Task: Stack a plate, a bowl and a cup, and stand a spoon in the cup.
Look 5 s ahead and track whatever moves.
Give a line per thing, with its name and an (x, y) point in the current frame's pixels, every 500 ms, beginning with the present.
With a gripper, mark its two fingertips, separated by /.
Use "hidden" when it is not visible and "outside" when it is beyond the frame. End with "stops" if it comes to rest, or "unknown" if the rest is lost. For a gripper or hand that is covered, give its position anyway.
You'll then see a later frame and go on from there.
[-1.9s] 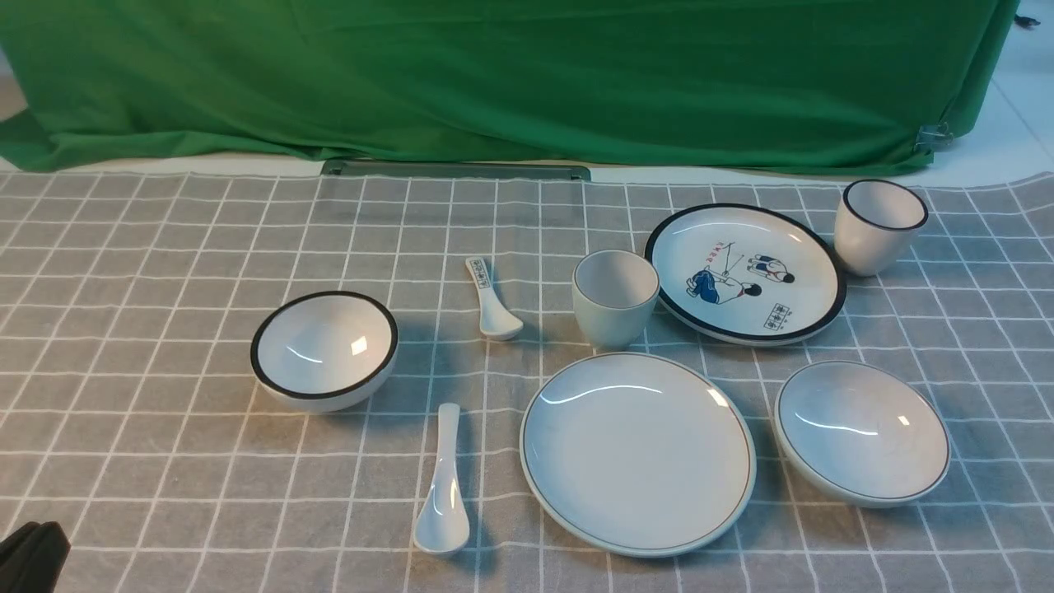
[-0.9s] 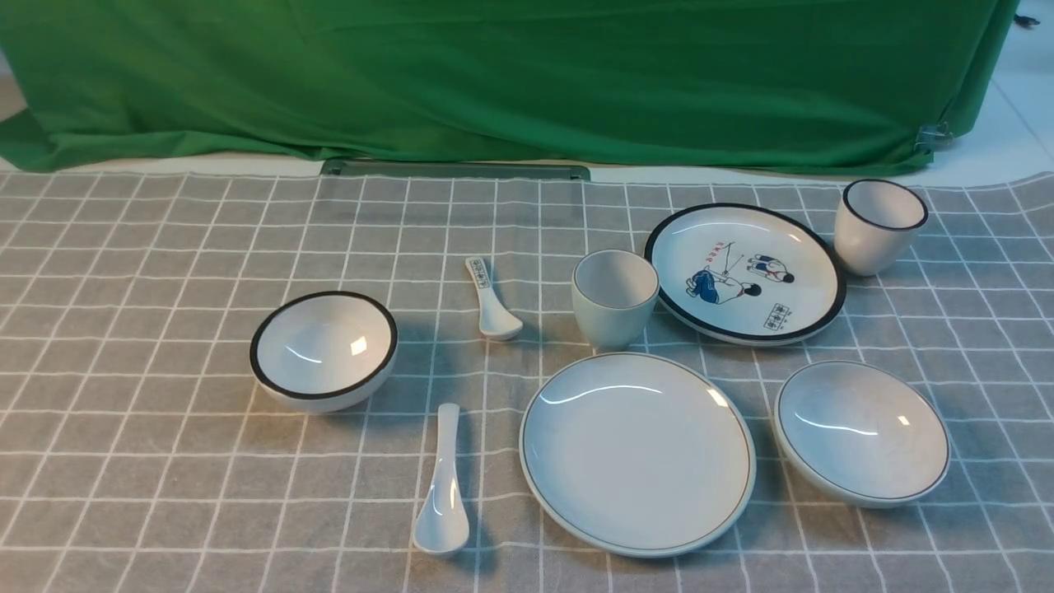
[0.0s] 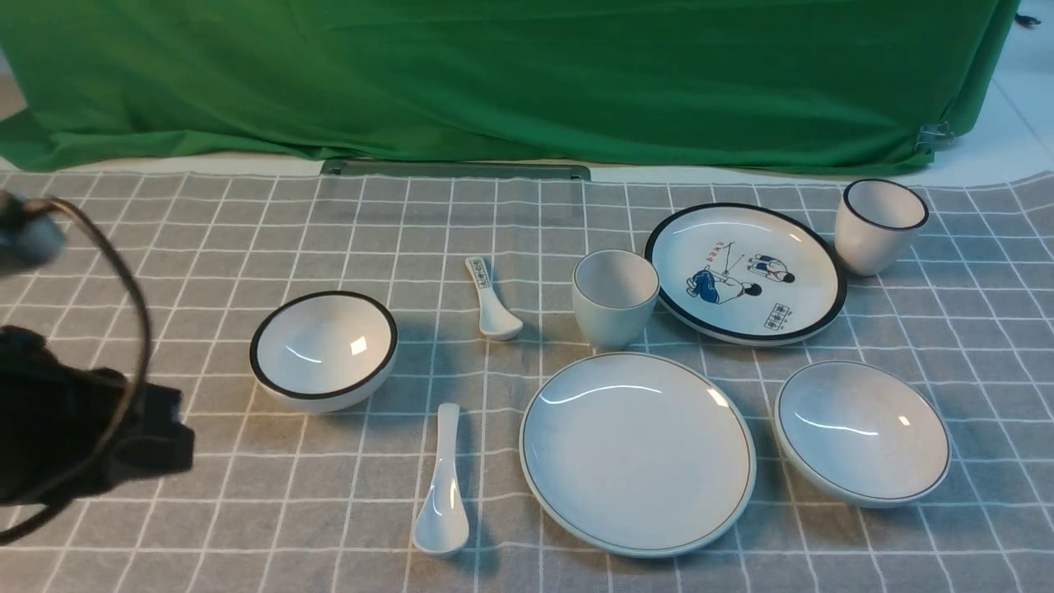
white bowl with thin rim line: (861, 433) (861, 433) (876, 428) (760, 416) (657, 426) stops
white cup with thin rim line: (614, 298) (614, 298) (614, 298) (614, 298) (614, 298) (614, 298) (616, 298) (639, 274) (679, 263) (662, 410) (663, 409)
robot's left gripper: (150, 440)/(152, 440) (259, 510)/(261, 511) (265, 512)/(267, 513) (266, 490)/(269, 491) (268, 486)/(271, 487) (265, 496)/(267, 497) (256, 509)/(259, 510) stops
robot's right gripper: outside (1013, 416)/(1026, 416) (907, 440)/(972, 446) (884, 343)/(893, 343) (708, 417)/(716, 415) (665, 361)/(720, 350) (623, 256)/(672, 252) (646, 272)/(653, 271) (708, 220)/(716, 218) (677, 375)/(685, 372) (661, 368)/(691, 355)

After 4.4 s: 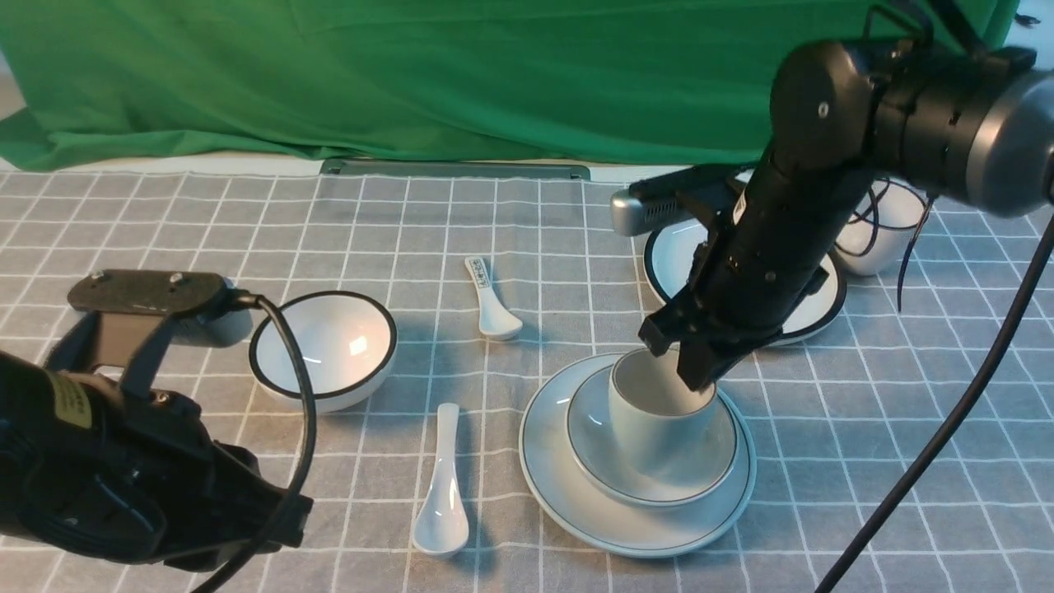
large plain white spoon: (441, 484) (441, 484) (441, 484) (441, 484) (441, 484) (551, 380) (664, 282) (671, 314) (679, 346) (675, 363) (675, 364)
robot's left gripper: (255, 508)/(258, 509) (257, 504)/(260, 504) (324, 466)/(324, 466) (455, 413)/(463, 416) (429, 425)/(490, 438) (468, 379)/(482, 382) (701, 201)/(718, 207) (754, 265)/(768, 273) (737, 297)/(752, 307) (682, 310)/(718, 331) (398, 276)/(398, 276)
robot's right gripper: (681, 376)/(689, 373) (658, 366)/(686, 353) (813, 250)/(833, 238) outside outside outside outside outside outside outside outside

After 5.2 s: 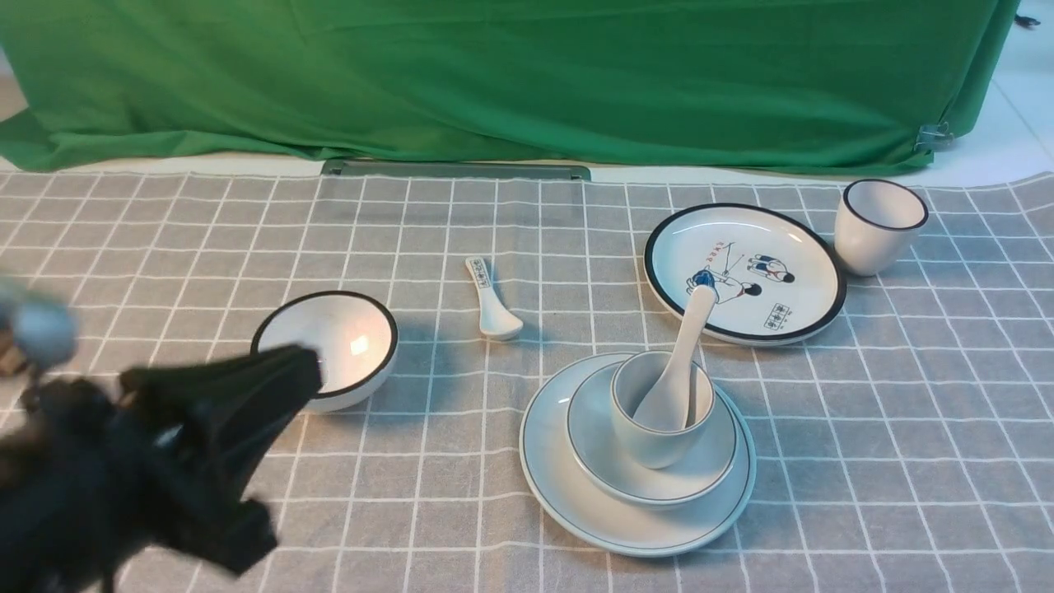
robot's left gripper: (308, 351)/(308, 351) (279, 432)/(281, 433) (266, 430)/(268, 431) (29, 495)/(32, 495) (27, 544)/(31, 544) stops

